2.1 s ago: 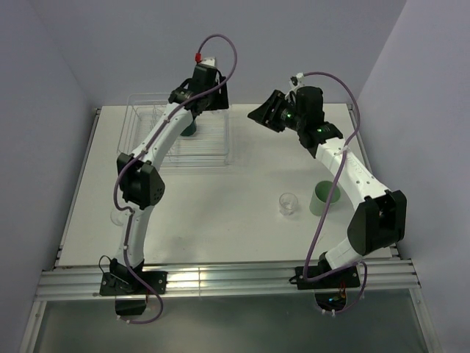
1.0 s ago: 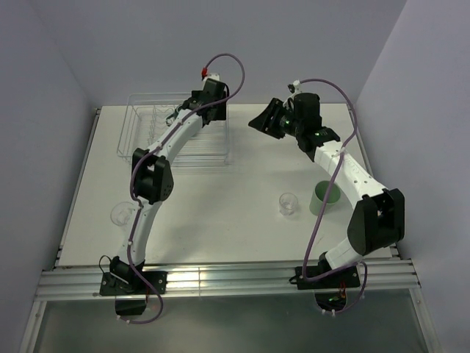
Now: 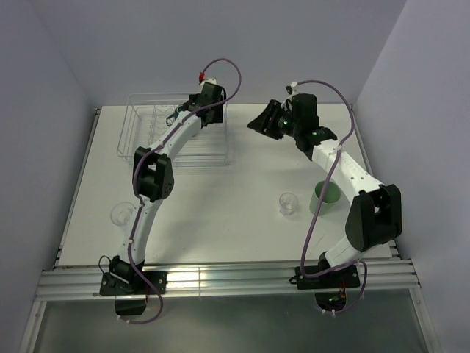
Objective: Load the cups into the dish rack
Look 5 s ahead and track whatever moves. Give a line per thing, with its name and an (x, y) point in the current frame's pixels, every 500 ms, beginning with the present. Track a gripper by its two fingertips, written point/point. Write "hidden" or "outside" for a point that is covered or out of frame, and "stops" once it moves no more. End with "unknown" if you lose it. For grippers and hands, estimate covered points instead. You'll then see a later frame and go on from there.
clear glass mug: (128, 218) (128, 218) (128, 218) (128, 218) (128, 218) (129, 220) (131, 222) (132, 224) (165, 194) (210, 147) (226, 125)
robot's left gripper: (198, 118)/(215, 118) (198, 118)/(217, 118) (198, 119)/(218, 120) (202, 110)/(223, 112) (176, 116)/(200, 111) (124, 190)/(139, 181) (127, 212)/(137, 204) (138, 212)/(138, 212) (165, 197)/(166, 197) (211, 137)/(211, 137) (217, 116)/(217, 116)
robot's right gripper: (248, 125)/(256, 129) (247, 127)/(255, 131) (247, 127)/(255, 131) (246, 128)/(254, 131) (248, 129)/(255, 132) (249, 131)/(257, 134) (249, 132)/(257, 135) (249, 133)/(257, 136) (249, 133)/(257, 136) (242, 120)/(251, 123) (235, 113)/(244, 117)

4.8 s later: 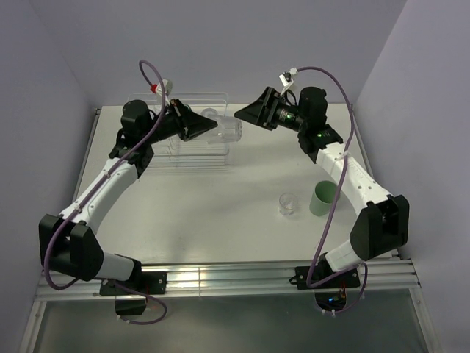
clear glass mug: (224, 130) (229, 120) (231, 118) (231, 120) (231, 126) (219, 102) (203, 123) (206, 134) (211, 142) stops
robot's left gripper: (216, 123)/(216, 123) (219, 114)/(219, 113) (220, 112)/(220, 112) (220, 115)/(220, 114) (219, 122)/(223, 115) (168, 113)/(181, 101) (147, 125)/(165, 115) (148, 132)/(166, 123) (150, 135)/(168, 126) stops
robot's right gripper: (235, 114)/(245, 118) (235, 112)/(242, 116) (229, 120)/(236, 123) (231, 122)/(237, 126) (231, 128)/(239, 131) (223, 107)/(238, 110) (195, 125)/(213, 123) (200, 138)/(218, 134) (206, 147)/(223, 142) stops

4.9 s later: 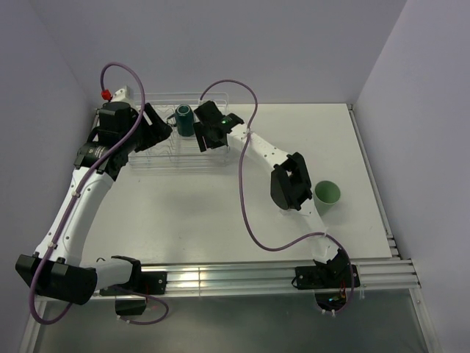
small clear glass: (289, 204) (289, 204) (289, 204) (289, 204) (289, 204) (289, 204) (288, 204) (280, 194) (242, 152) (210, 128) (195, 117)
robot's left gripper: (153, 137)/(170, 128) (153, 137)/(171, 128) (153, 136)/(171, 128) (153, 136)/(171, 128) (154, 140)/(172, 132) (155, 142)/(172, 134) (155, 141)/(172, 133) (156, 143)/(173, 135) (164, 142)/(185, 132) (181, 141)/(196, 133) (182, 130)/(195, 124)
robot's right gripper: (206, 148)/(223, 143) (205, 149)/(223, 142) (203, 150)/(222, 143) (207, 129)/(229, 122) (258, 164)/(279, 161) (270, 197)/(287, 195) (275, 201)/(286, 201) (280, 200)/(280, 200) (233, 141)/(233, 141) (204, 117)/(204, 117) (201, 115)/(201, 115)

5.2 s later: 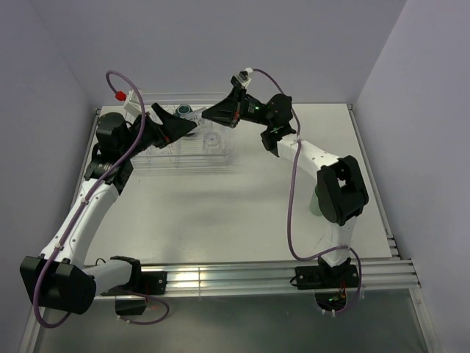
small clear glass: (195, 118) (195, 119) (194, 121) (193, 121) (157, 107) (139, 110) (135, 119) (136, 126) (138, 130) stops
robot's left gripper: (183, 129)/(195, 123) (185, 127)/(194, 122) (187, 128)/(194, 124) (181, 125)/(188, 121) (139, 95)/(150, 86) (131, 110)/(142, 102) (126, 123)/(137, 116) (131, 132)/(142, 125) (133, 136)/(144, 129) (132, 138)/(146, 129) (133, 139)/(148, 129)
robot's right gripper: (202, 114)/(202, 114) (202, 116)/(202, 116) (201, 118)/(201, 118) (204, 111)/(204, 117) (235, 100)/(240, 105) (244, 117)/(251, 121) (242, 122)/(249, 125) stops

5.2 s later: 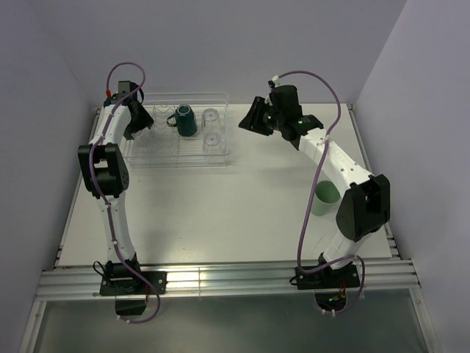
robot's left gripper: (133, 139)/(148, 129) (133, 138)/(148, 129) (132, 135)/(147, 126) (132, 134)/(147, 124) (132, 134)/(146, 124) (126, 127)/(142, 116) (157, 122)/(176, 113) (163, 139)/(184, 134) (166, 146)/(187, 142) stops
robot's right gripper: (239, 125)/(247, 128) (239, 126)/(246, 129) (238, 126)/(246, 128) (238, 126)/(246, 128) (238, 126)/(246, 128) (239, 127)/(248, 129) (268, 129)/(278, 131) (298, 147)/(312, 153) (310, 157)/(323, 164) (314, 175)/(326, 183) (311, 184)/(323, 191)

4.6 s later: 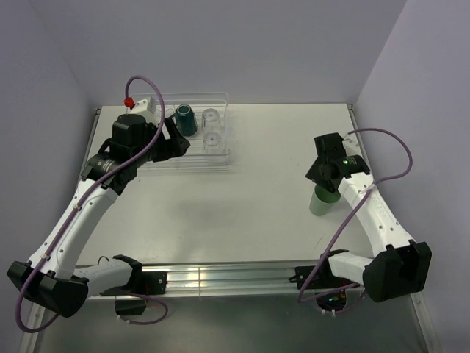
light green cup: (325, 198) (325, 198) (305, 177) (247, 127) (219, 117) (207, 117) (199, 120) (197, 117) (192, 109) (188, 111) (185, 123)
robot's left gripper: (167, 147)/(188, 143) (168, 147)/(189, 143) (169, 148)/(191, 144) (172, 133)/(185, 125) (181, 122)/(185, 113) (183, 117)/(184, 108) (190, 123)/(190, 114) (190, 125)/(191, 119) (183, 114)/(187, 107) (169, 113)/(179, 104) (168, 122)/(181, 115)
robot's right gripper: (314, 178)/(326, 186) (314, 187)/(317, 189) (307, 168)/(307, 168) (244, 118)/(244, 118) (225, 104)/(225, 104) (221, 109)/(221, 109) (213, 113)/(213, 113) (210, 109)/(210, 109) (215, 107)/(219, 111) (251, 106)/(258, 111) (252, 112)/(259, 116)

